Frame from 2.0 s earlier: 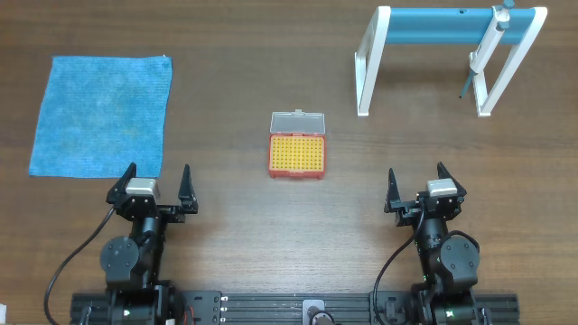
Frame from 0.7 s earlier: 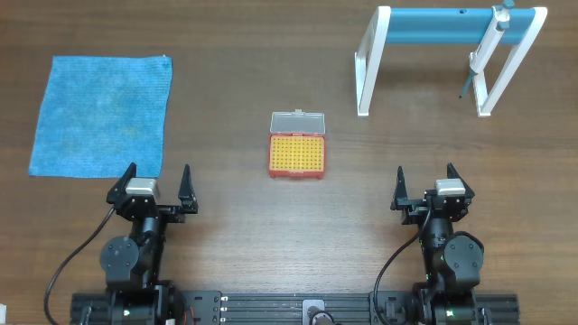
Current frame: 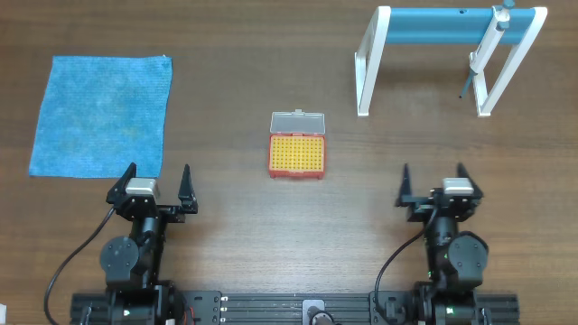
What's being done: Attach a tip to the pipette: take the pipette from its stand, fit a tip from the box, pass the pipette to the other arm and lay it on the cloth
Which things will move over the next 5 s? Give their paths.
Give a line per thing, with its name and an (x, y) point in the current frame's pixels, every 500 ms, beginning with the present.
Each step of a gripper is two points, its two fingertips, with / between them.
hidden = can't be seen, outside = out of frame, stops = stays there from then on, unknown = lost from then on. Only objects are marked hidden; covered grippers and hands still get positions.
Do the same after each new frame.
white and blue pipette: (489, 43) (489, 43) (483, 42) (478, 42) (441, 57) (339, 101) (303, 110) (293, 113) stops
robot's right gripper: (407, 165)/(456, 164) (458, 64)/(507, 71) (449, 51)/(494, 53) (464, 51)/(470, 51) (461, 70)/(467, 69) (310, 109)/(314, 105) (288, 120)/(292, 116) (280, 123)/(283, 119) stops

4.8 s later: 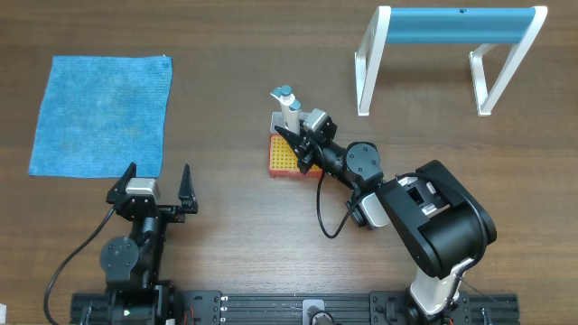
white and blue pipette: (290, 111) (291, 114) (293, 114) (295, 113) (295, 111) (302, 105) (308, 99) (308, 101) (303, 112) (282, 115) (178, 117)
yellow pipette tip: hidden hidden hidden hidden (298, 155) (305, 168) (310, 179) (308, 185) (304, 200) (288, 202) (209, 196)
robot's left gripper: (134, 160)/(184, 162) (134, 160)/(184, 162) (135, 160)/(184, 162) (134, 160)/(184, 162) (135, 160)/(184, 162) (135, 160)/(184, 162) (203, 174)/(220, 182) (209, 135)/(199, 127) (301, 70)/(303, 85) (311, 78)/(312, 79) (173, 88)/(178, 85)
robot's right gripper: (279, 123)/(282, 119) (280, 125)/(283, 121) (281, 127)/(285, 124) (282, 128)/(285, 124) (281, 120)/(284, 116) (282, 133)/(285, 128) (290, 124)/(293, 121) (291, 124)/(293, 121) (283, 142)/(285, 140) (278, 148)/(290, 136) (320, 126)/(350, 125)

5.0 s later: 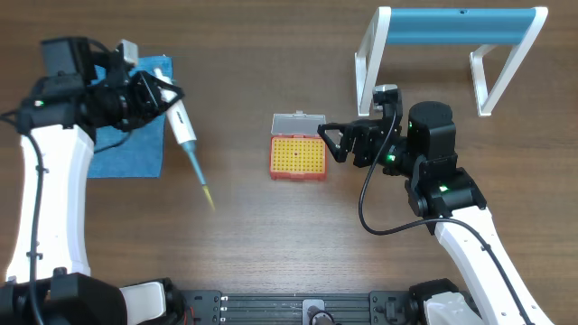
white and blue pipette: (178, 117) (133, 152) (81, 90) (91, 93) (98, 97) stops
yellow pipette tip: (209, 196) (148, 234) hidden hidden hidden (90, 158) stops
robot's left gripper: (173, 88)/(178, 85) (131, 120)/(138, 118) (80, 63)/(88, 63) (110, 72)/(117, 73) (89, 79)/(127, 80) (87, 15)/(146, 15) (142, 258)/(187, 238) (114, 191)/(160, 177) (133, 159)/(180, 157) (143, 162)/(188, 161) (143, 162)/(188, 161)
robot's right gripper: (320, 126)/(350, 125) (322, 124)/(353, 123) (329, 118)/(361, 120) (332, 111)/(364, 115) (332, 111)/(364, 115) (369, 137)/(415, 133) (381, 207)/(424, 202) (380, 213)/(423, 209) (380, 213)/(423, 209) (380, 213)/(423, 209) (426, 157)/(473, 163)

